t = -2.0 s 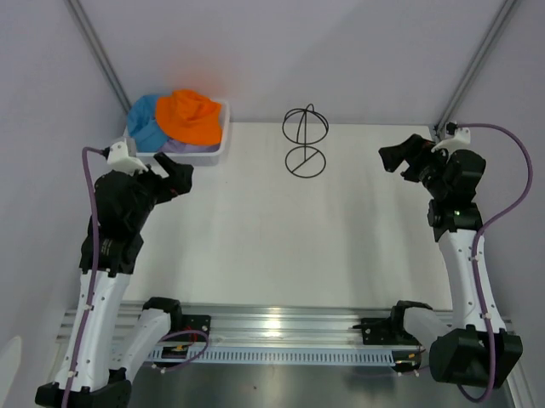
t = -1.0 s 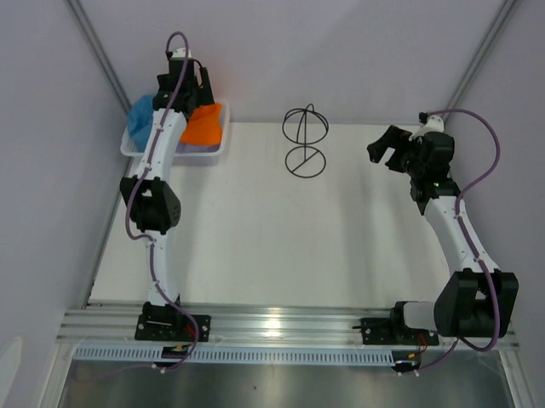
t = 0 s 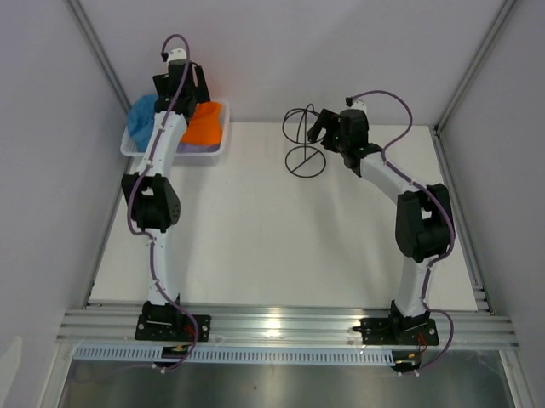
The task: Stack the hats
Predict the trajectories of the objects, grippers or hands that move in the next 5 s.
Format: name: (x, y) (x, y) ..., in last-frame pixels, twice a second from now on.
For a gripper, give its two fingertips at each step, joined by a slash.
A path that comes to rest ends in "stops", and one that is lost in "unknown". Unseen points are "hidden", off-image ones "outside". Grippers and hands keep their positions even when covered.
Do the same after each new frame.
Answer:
black wire hat stand: (305, 141) (306, 143) (311, 152) (314, 175) (309, 202) (298, 215) stops
robot's left gripper: (171, 100)/(198, 94) (169, 96)/(197, 90) (166, 92)/(195, 86) (164, 92)/(193, 86) (164, 93)/(193, 87) (167, 97)/(196, 92) (169, 97)/(198, 92) (173, 108)/(199, 104) (176, 102)/(198, 97) (186, 102)/(192, 101) (187, 93)/(187, 93)
robot's right gripper: (310, 133)/(333, 141) (316, 137)/(333, 145) (323, 144)/(337, 149) (324, 170)/(337, 175) (320, 207)/(333, 211) (304, 222)/(321, 224) (308, 201)/(338, 202) (361, 171)/(391, 183) (359, 163)/(387, 176) (367, 154)/(394, 168) (365, 151)/(391, 164)

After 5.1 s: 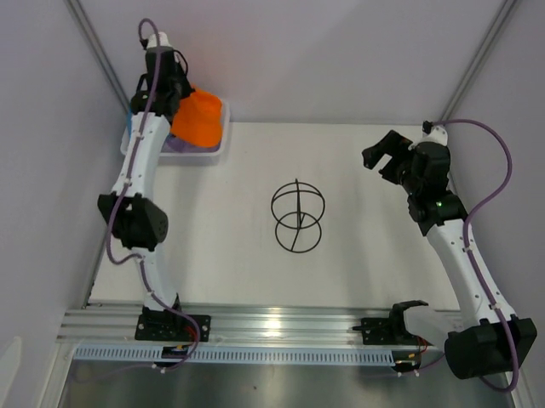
orange bucket hat: (192, 116) (201, 125) (264, 150) (304, 173) (288, 203) (294, 214) stops
robot's left gripper: (183, 85)/(183, 85) (193, 80)/(193, 80) (263, 108)/(263, 108) (314, 139)/(314, 139) (274, 174)/(274, 174) (268, 188)/(282, 187) (214, 181)/(240, 172) (178, 108)/(203, 99) (158, 117)/(179, 107) (148, 123)/(167, 114) (154, 119)/(154, 119)
robot's right gripper: (364, 151)/(389, 163) (365, 153)/(390, 165) (380, 169)/(405, 183) (393, 169)/(422, 182) (380, 171)/(408, 181) (367, 179)/(392, 188) (349, 186)/(372, 197) (352, 172)/(376, 182) (354, 170)/(378, 181) (353, 167)/(376, 179) (352, 160)/(375, 172)

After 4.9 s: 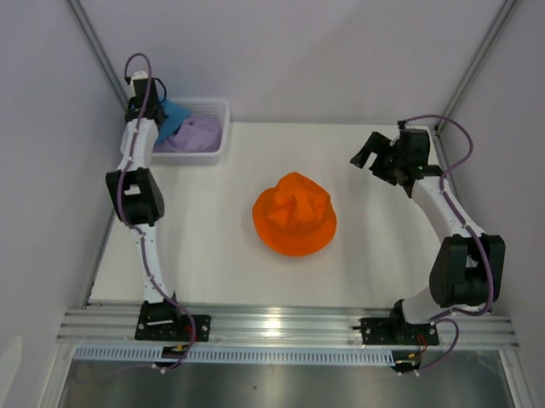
blue bucket hat: (158, 122) (162, 109) (200, 90) (272, 144) (298, 182) (300, 198) (298, 202) (297, 204) (296, 204) (297, 206) (299, 208)
robot's left gripper: (154, 119)/(154, 119) (149, 95)/(149, 95) (194, 83)/(194, 83) (275, 124)/(275, 124) (297, 178)/(297, 178) (295, 211)/(297, 211) (272, 220)/(302, 231) (229, 219)/(246, 211) (248, 210)/(259, 198) (252, 224)/(260, 211) (255, 220)/(261, 211)
robot's right gripper: (352, 161)/(375, 172) (353, 154)/(376, 165) (359, 143)/(381, 152) (369, 166)/(392, 177) (369, 169)/(393, 180) (363, 183)/(384, 196) (345, 194)/(361, 207) (333, 212)/(339, 221) (333, 213)/(334, 215) (335, 223)/(335, 223) (335, 227)/(335, 227)

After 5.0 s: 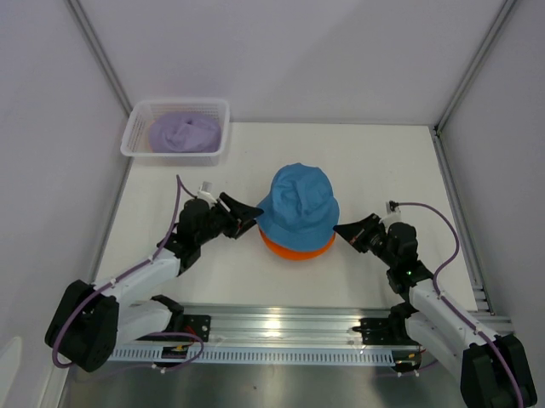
purple bucket hat: (185, 133) (185, 133) (185, 133) (185, 133) (185, 133) (185, 133) (185, 133) (185, 133) (185, 133) (185, 129) (197, 107)
robot's left gripper: (256, 220)/(261, 210) (252, 217)/(258, 209) (258, 216)/(262, 211) (258, 217)/(258, 217) (262, 231)/(262, 231) (215, 203)/(235, 190) (162, 105)/(187, 90) (173, 120)/(195, 112) (180, 129)/(194, 126) (184, 122)/(184, 122) (182, 79)/(182, 79)
robot's right gripper: (335, 227)/(335, 227) (334, 227)/(334, 227) (334, 227)/(334, 227) (335, 229)/(335, 229) (337, 234)/(337, 234) (342, 203)/(366, 212) (378, 169)/(405, 183) (376, 165)/(402, 178) (375, 165)/(402, 177) (373, 164)/(399, 177) (372, 163)/(398, 175)

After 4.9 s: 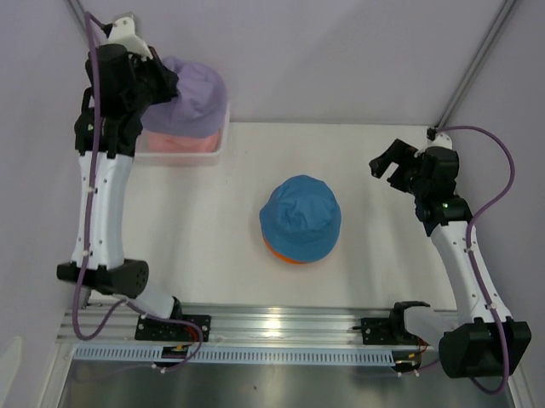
purple bucket hat: (185, 99) (279, 163) (290, 183) (300, 202) (304, 212) stops
robot's left gripper: (176, 76)/(176, 76) (259, 131)/(259, 131) (303, 172)/(303, 172) (308, 188)/(309, 188) (282, 198)/(306, 203) (251, 195)/(268, 189) (259, 198)/(270, 190) (263, 200)/(272, 192) (262, 201)/(272, 193) (262, 203)/(272, 195) (257, 203)/(267, 195)
robot's right gripper: (372, 162)/(398, 174) (381, 173)/(407, 186) (386, 178)/(411, 192) (372, 189)/(394, 202) (356, 206)/(373, 219) (346, 202)/(356, 211) (339, 206)/(347, 213) (340, 208)/(346, 215) (334, 211)/(339, 215) (337, 216)/(337, 216) (342, 219)/(342, 219)

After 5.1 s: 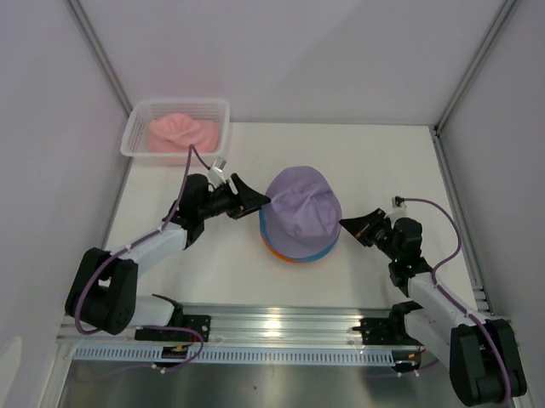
purple bucket hat: (302, 212) (304, 212) (304, 213) (307, 214) stops
pink bucket hat: (183, 134) (183, 134) (183, 134) (183, 134) (183, 134) (183, 134) (183, 134) (183, 134) (183, 134) (215, 87) (283, 165)
robot's left gripper: (261, 206)/(269, 199) (268, 206)/(273, 201) (267, 207)/(267, 207) (270, 213)/(270, 213) (250, 232)/(253, 230) (178, 146)/(203, 132) (173, 112)/(195, 99) (181, 131)/(198, 124) (191, 134)/(191, 134) (190, 66)/(190, 66) (276, 137)/(276, 137)
robot's right gripper: (342, 220)/(342, 220) (341, 220)/(341, 220) (342, 220)/(342, 220) (344, 222)/(344, 222) (344, 223)/(355, 230) (382, 166)/(410, 178) (378, 152)/(406, 163) (380, 145)/(407, 156) (381, 141)/(408, 153) (378, 140)/(404, 150) (394, 154)/(420, 166)

